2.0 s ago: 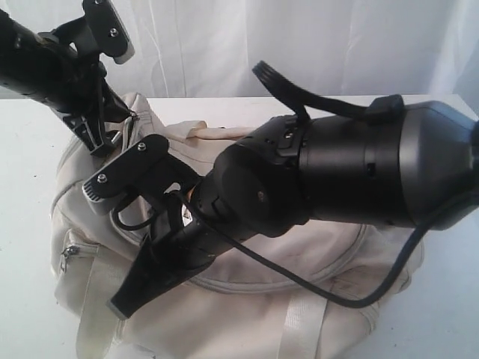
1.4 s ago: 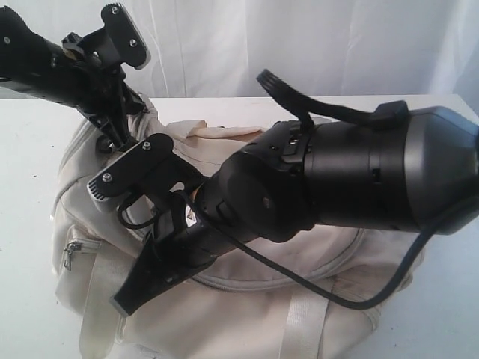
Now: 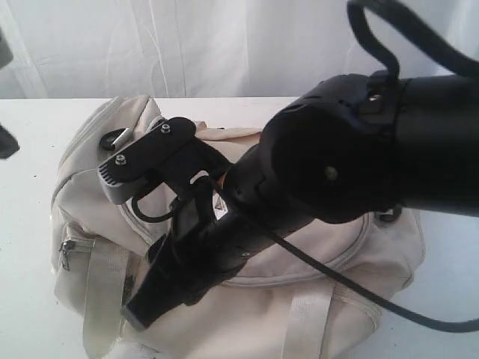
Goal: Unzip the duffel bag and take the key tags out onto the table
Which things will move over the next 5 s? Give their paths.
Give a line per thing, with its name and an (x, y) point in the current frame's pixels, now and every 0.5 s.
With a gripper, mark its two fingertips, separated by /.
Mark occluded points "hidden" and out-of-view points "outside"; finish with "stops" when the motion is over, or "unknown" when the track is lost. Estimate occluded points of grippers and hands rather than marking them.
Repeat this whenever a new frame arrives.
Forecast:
beige duffel bag: (234, 230) (234, 230) (234, 230) (234, 230) (234, 230) (234, 230) (234, 219) (235, 203) (234, 221) (234, 227) (234, 227)
robot's left gripper: (10, 137)/(14, 143) (18, 172)/(21, 175) (27, 167)/(29, 169) (27, 165)/(30, 167) (30, 165)/(32, 167) (31, 164)/(33, 167) (36, 164)/(38, 166) (44, 161)/(46, 163) (45, 165)/(48, 167) (50, 164)/(53, 166) (51, 168)/(54, 170)
robot's right gripper: (153, 283)/(182, 255) (212, 278)/(232, 232) (203, 288)/(226, 243) (216, 278)/(233, 233) (237, 274)/(252, 228) (239, 231)/(243, 222) (262, 75)/(263, 74) (293, 35)/(302, 30) (304, 21)/outside (344, 41)/(352, 37) (250, 138)/(250, 138)

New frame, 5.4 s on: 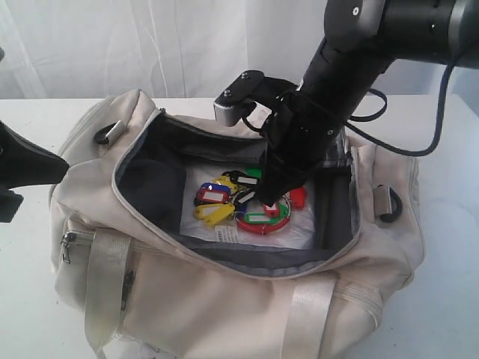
beige duffel bag: (234, 227) (234, 227) (234, 227) (234, 227) (234, 227) (234, 227) (234, 227) (234, 227) (228, 227) (211, 222) (194, 216)
ring of colourful key tags: (249, 200) (249, 200) (251, 198) (258, 189) (261, 169) (287, 118) (448, 70) (476, 229) (425, 313) (399, 303) (373, 293)
robot's left gripper: (59, 168)/(62, 170) (60, 177)/(63, 179) (61, 178)/(63, 179) (61, 179)/(63, 180) (65, 179)/(67, 180) stops
robot's right gripper: (261, 198)/(261, 198) (230, 232)/(248, 196) (240, 227)/(246, 222) (251, 199)/(256, 194) (252, 156)/(258, 151) (286, 96)/(293, 90) (475, 37)/outside outside (398, 289)/(406, 283) (312, 251)/(318, 247) (320, 285)/(348, 265)

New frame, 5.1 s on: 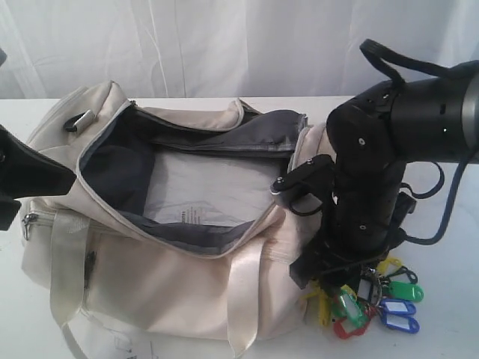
robot's left gripper: (67, 180)/(69, 182) (67, 179)/(69, 180) (68, 175)/(71, 177) (68, 175)/(71, 177) outside outside outside outside outside outside outside
robot's right gripper: (324, 296)/(362, 268) (363, 209)/(364, 209) (381, 95)/(381, 95) (385, 91)/(385, 91) stops

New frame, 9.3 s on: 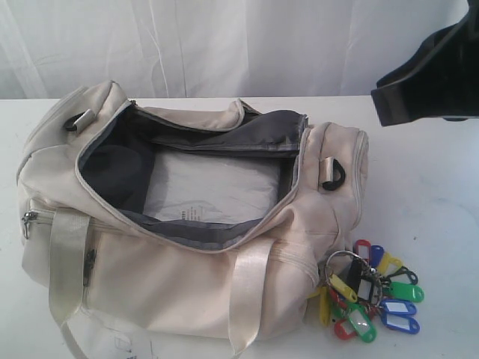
robot's right gripper: (385, 91)/(385, 91) (431, 146)/(431, 146) outside outside outside outside stops

